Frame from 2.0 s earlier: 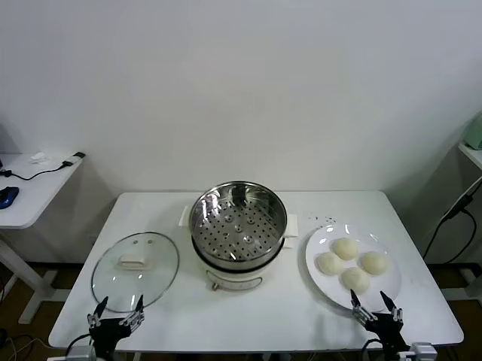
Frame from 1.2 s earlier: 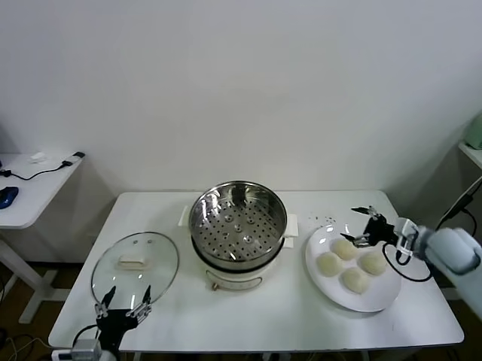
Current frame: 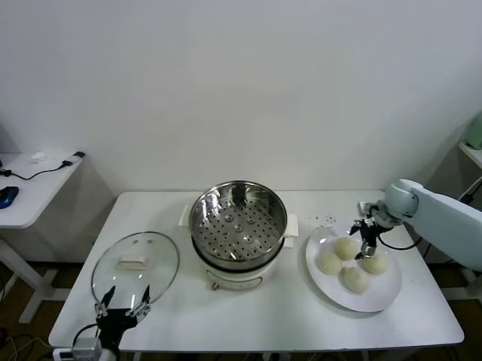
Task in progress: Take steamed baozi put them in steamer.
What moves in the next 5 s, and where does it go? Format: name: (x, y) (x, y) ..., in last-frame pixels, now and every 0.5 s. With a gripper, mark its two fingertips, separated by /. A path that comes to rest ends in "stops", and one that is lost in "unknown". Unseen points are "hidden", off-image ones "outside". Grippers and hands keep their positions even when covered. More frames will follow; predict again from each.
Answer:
white baozi: (345, 248) (344, 248) (339, 233) (326, 198) (272, 199) (245, 203) (239, 206) stops
robot's right gripper: (353, 235)/(357, 259) (347, 236)/(350, 258) (348, 232)/(352, 253) (312, 179)/(323, 200) (247, 190)/(270, 203) (232, 198)/(255, 205) (226, 201)/(251, 208) (236, 183)/(262, 197) (319, 195)/(334, 220) (337, 239)/(342, 266) (337, 250)/(340, 276)

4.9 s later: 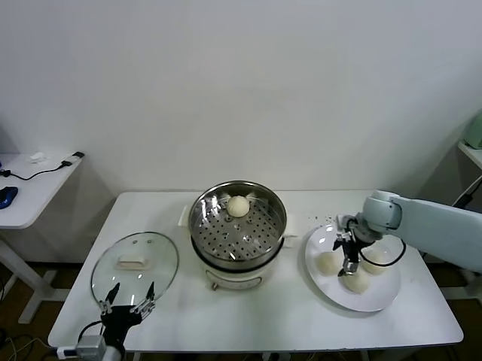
white baozi: (329, 263) (329, 263) (328, 258) (316, 199) (245, 194) (216, 220) stops
robot's left gripper: (118, 284)/(151, 283) (117, 284)/(151, 283) (118, 284)/(152, 283) (121, 281)/(154, 280) (125, 278)/(159, 278) (126, 278)/(159, 277) (126, 277)/(159, 277) (126, 277)/(159, 276) (124, 275)/(157, 274) (121, 277)/(155, 275) (121, 278)/(155, 277)
robot's right gripper: (338, 250)/(341, 276) (330, 249)/(333, 274) (330, 247)/(334, 267) (313, 188)/(318, 209) (245, 185)/(250, 207) (219, 208)/(222, 230) (217, 210)/(219, 233) (225, 198)/(230, 223) (305, 195)/(315, 221) (351, 240)/(360, 267) (358, 261)/(365, 288)

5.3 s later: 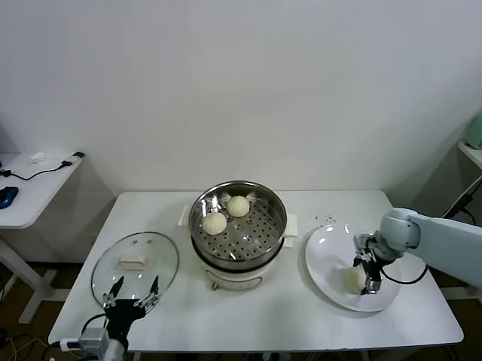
white baozi: (355, 280) (347, 256) (305, 198) (252, 220) (241, 244) (236, 248) stops
white baozi: (374, 262) (374, 262) (374, 262) (374, 262) (374, 262) (374, 262) (374, 262) (374, 262) (374, 262) (373, 262) (369, 251)
robot's right gripper: (358, 267)/(364, 294) (355, 252)/(361, 274) (295, 180)/(311, 200) (241, 213)/(266, 223) (228, 242)/(253, 247) (222, 243)/(252, 248) (272, 188)/(299, 203) (358, 208)/(374, 233) (378, 242)/(387, 268) (377, 248)/(383, 273) (376, 251)/(381, 271)

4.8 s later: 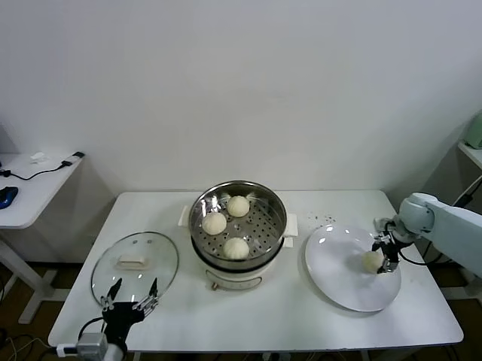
white baozi: (373, 262) (364, 235) (297, 190) (267, 212) (262, 223) stops
robot's left gripper: (119, 280)/(153, 279) (121, 278)/(155, 277) (125, 275)/(159, 274) (128, 275)/(162, 274) (128, 275)/(161, 274) (126, 274)/(160, 273) (127, 272)/(161, 272) (117, 269)/(152, 268) (111, 267)/(146, 267) (89, 258)/(125, 265) (107, 260)/(127, 274)
robot's right gripper: (376, 251)/(381, 273) (367, 230)/(372, 250) (305, 180)/(309, 201) (269, 203)/(273, 224) (268, 213)/(271, 234) (261, 208)/(264, 233) (251, 176)/(251, 202) (288, 127)/(268, 145) (361, 160)/(333, 168) (371, 236)/(342, 238) (372, 259)/(343, 258)

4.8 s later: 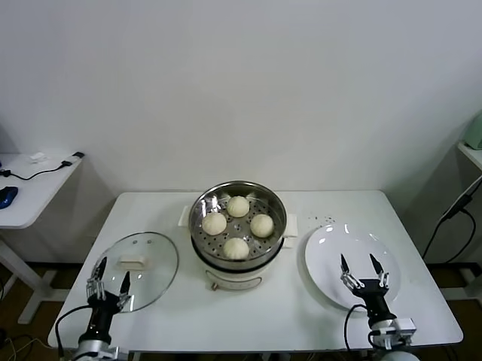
glass lid with white handle: (135, 272) (135, 272) (135, 272) (134, 272) (129, 269) (113, 243) (158, 227) (208, 220) (235, 219) stops
robot's left gripper: (100, 258)/(125, 271) (110, 258)/(125, 273) (114, 246)/(125, 261) (119, 248)/(124, 256) (121, 252)/(122, 254) (96, 233)/(97, 234) (123, 198)/(125, 199) (189, 196)/(190, 198) (223, 192)/(224, 194) (230, 194)/(230, 196) (225, 195)/(225, 197)
robot's right gripper: (370, 253)/(341, 253) (374, 266)/(345, 264) (378, 272)/(348, 269) (379, 275)/(349, 272) (378, 276)/(348, 272) (378, 273)/(348, 270) (373, 275)/(343, 272) (376, 281)/(346, 278) (381, 284)/(350, 281) (385, 284)/(354, 279) (385, 283)/(355, 278)

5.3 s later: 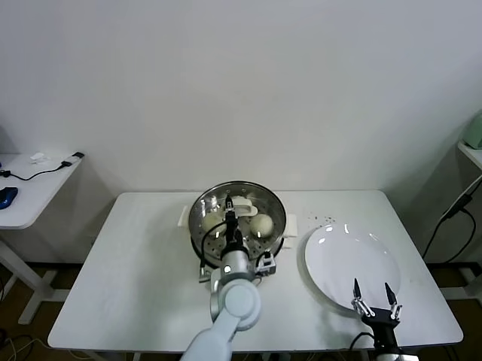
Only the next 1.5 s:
robot's left gripper: (225, 197)/(225, 199) (226, 195)/(229, 208) (204, 201)/(225, 221) (152, 218)/(185, 225)
robot's right gripper: (386, 283)/(355, 278) (386, 282)/(355, 277) (383, 278)/(353, 274) (379, 274)/(349, 270)

